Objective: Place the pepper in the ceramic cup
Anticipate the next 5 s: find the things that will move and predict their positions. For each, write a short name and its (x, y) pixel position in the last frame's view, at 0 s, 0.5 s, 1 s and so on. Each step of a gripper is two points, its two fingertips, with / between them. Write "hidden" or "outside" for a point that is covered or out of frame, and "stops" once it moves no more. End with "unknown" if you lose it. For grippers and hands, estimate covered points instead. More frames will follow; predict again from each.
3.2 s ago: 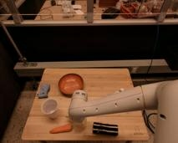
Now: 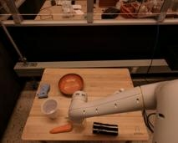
orange carrot-shaped pepper: (61, 129) (61, 129) (61, 129) (61, 129) (61, 129) (61, 129) (61, 129) (61, 129) (61, 129) (63, 127) (70, 123)
robot gripper: (66, 118)/(79, 132) (65, 117)/(78, 131) (63, 116)/(77, 133) (63, 114)/(77, 134) (64, 113)/(77, 136) (64, 113)/(75, 137) (65, 113)/(74, 137) (65, 115)/(73, 137) (66, 119)/(71, 135) (70, 121)/(72, 130) (76, 117)/(79, 125)

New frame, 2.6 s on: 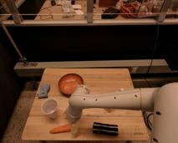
orange carrot-shaped pepper: (61, 129) (61, 129) (61, 129) (61, 129) (65, 126) (71, 122) (77, 118) (74, 102) (63, 95) (58, 92) (56, 94)
robot gripper: (64, 113)/(74, 137) (65, 114)/(73, 137) (65, 115)/(72, 137) (66, 120)/(71, 134) (71, 120)/(74, 129) (77, 116)/(80, 124) (83, 111)/(87, 119) (79, 95)/(84, 102) (66, 87)/(72, 92) (60, 84)/(67, 87) (57, 86)/(64, 88)

